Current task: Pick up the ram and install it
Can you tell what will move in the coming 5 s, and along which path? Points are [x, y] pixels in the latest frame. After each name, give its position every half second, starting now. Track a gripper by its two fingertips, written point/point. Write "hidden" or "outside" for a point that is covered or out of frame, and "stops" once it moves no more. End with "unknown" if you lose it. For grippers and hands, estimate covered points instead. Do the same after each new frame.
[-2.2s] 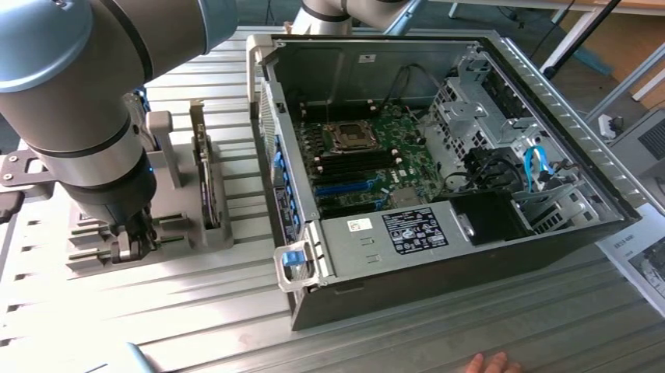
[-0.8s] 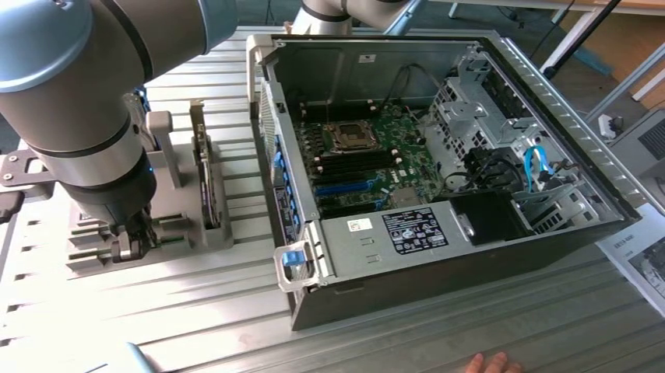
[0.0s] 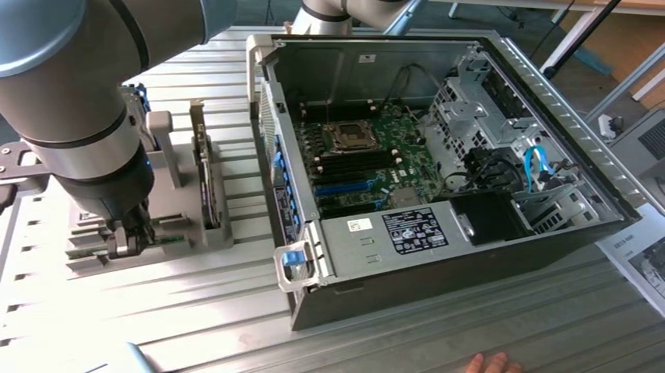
green RAM stick: [126, 246] [123, 242] [121, 238] [118, 235] [116, 232] [113, 229] [111, 227] [108, 224] [106, 221] [103, 218] [100, 214]
gripper: [126, 256]/[126, 257] [123, 251]/[123, 252] [121, 247]/[120, 248] [118, 243]/[118, 244] [116, 239]/[115, 240] [115, 237]/[114, 238] [112, 233]/[111, 234] [110, 229]/[109, 230] [107, 225]/[107, 226] [105, 221]/[104, 222] [102, 217]/[102, 218]

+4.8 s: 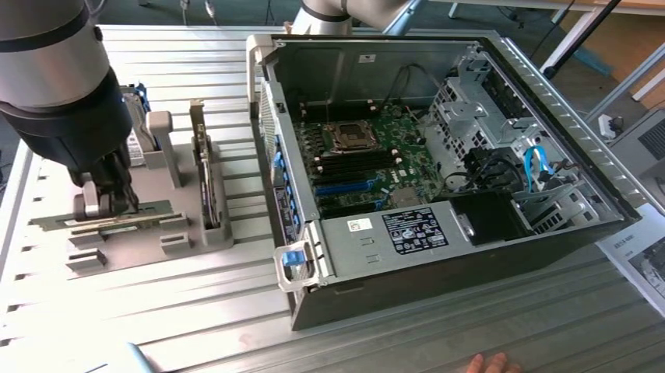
green RAM stick: [101, 216] [99, 212] [96, 208] [93, 205] [91, 201] [88, 196] [86, 192] [82, 188] [79, 185] [76, 180] [74, 176]
gripper: [103, 218]/[103, 220] [101, 214]/[100, 215] [98, 209]/[97, 211] [96, 206]/[95, 207] [93, 201]/[92, 202] [91, 197]/[90, 198] [88, 192]/[87, 194] [86, 189]/[85, 190] [83, 185]/[82, 186] [79, 179]/[79, 180] [76, 173]/[75, 174]

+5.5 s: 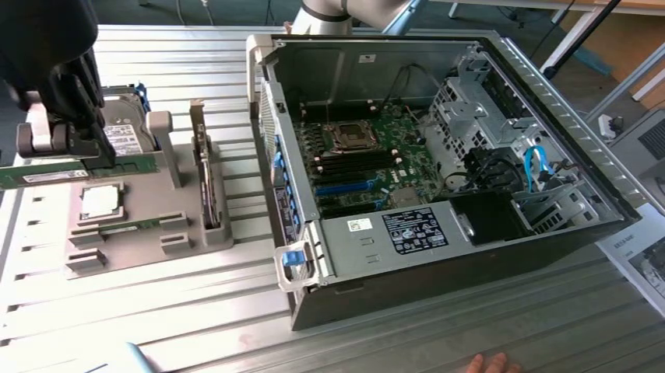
green RAM stick: [71, 172] [68, 169] [67, 167] [66, 167] [69, 167] [74, 167] [79, 167] [85, 166] [91, 166] [99, 166] [107, 166]
gripper: [73, 169]/[72, 170] [70, 164]/[69, 166] [69, 162]/[68, 163] [69, 162]/[68, 163] [70, 162]/[69, 163] [73, 163]/[72, 164] [77, 163]/[76, 164] [82, 164]/[81, 165] [88, 165]/[87, 166] [93, 165]/[92, 167] [99, 166]/[98, 168]

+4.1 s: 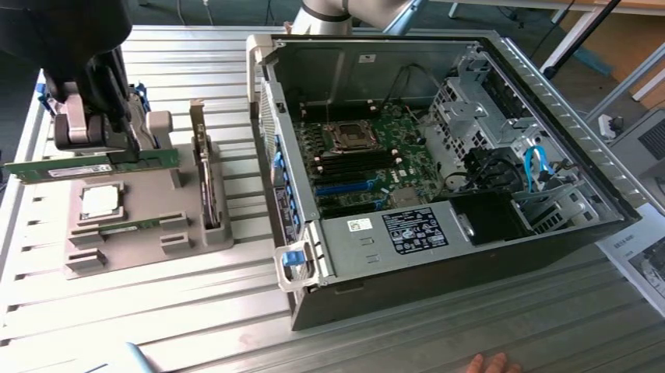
green RAM stick: [93, 166] [100, 166] [108, 167] [116, 167] [124, 168] [132, 168] [143, 169] [158, 169] [168, 169] [176, 171] [186, 172]
gripper: [89, 165]/[88, 166] [94, 166]/[94, 167] [99, 167]/[99, 168] [105, 168]/[105, 169] [112, 169]/[111, 170] [117, 170]/[116, 171] [124, 171]/[123, 173] [139, 174]/[138, 176] [145, 176]/[144, 177] [153, 178]/[152, 179] [159, 179]/[159, 180]

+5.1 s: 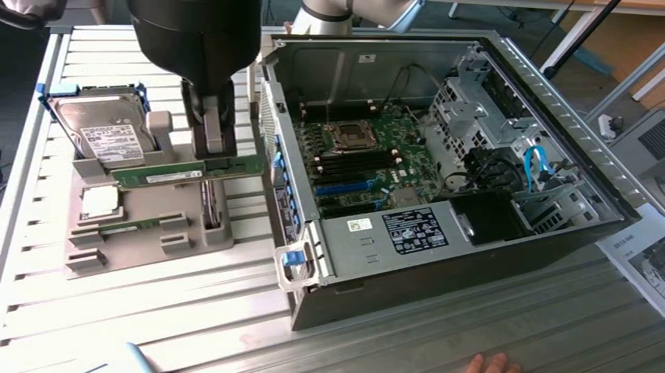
green RAM stick: [188, 172] [198, 172] [210, 173] [219, 173] [231, 174] [239, 175] [253, 176] [267, 176] [280, 177] [293, 177] [307, 178]
gripper: [161, 179]/[160, 181] [169, 181]/[168, 182] [179, 183]/[178, 184] [187, 185]/[186, 186] [197, 186]/[196, 188] [205, 188]/[205, 189] [216, 190]/[216, 191] [230, 192]/[230, 194] [241, 195]/[241, 196] [256, 197]/[256, 199] [271, 200]/[271, 201]

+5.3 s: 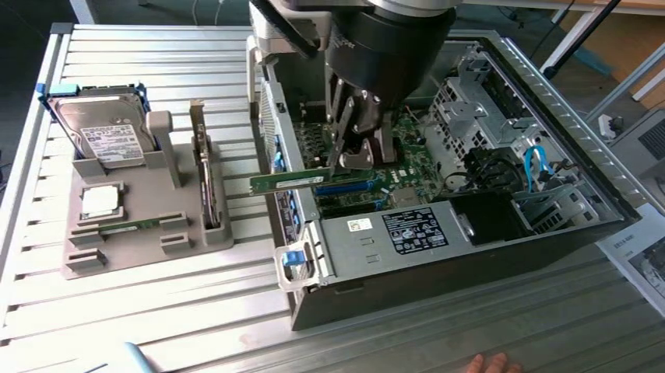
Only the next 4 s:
green RAM stick: [315, 178] [330, 179] [344, 179] [357, 179] [366, 180] [377, 181] [391, 181] [402, 182] [408, 182]
gripper: [279, 201]/[279, 203] [292, 203]/[292, 205] [306, 205]/[306, 207] [320, 208]/[320, 209] [334, 210]/[334, 211] [346, 212]/[346, 214] [359, 215]/[360, 216] [379, 218]/[379, 220] [387, 219]/[387, 221]

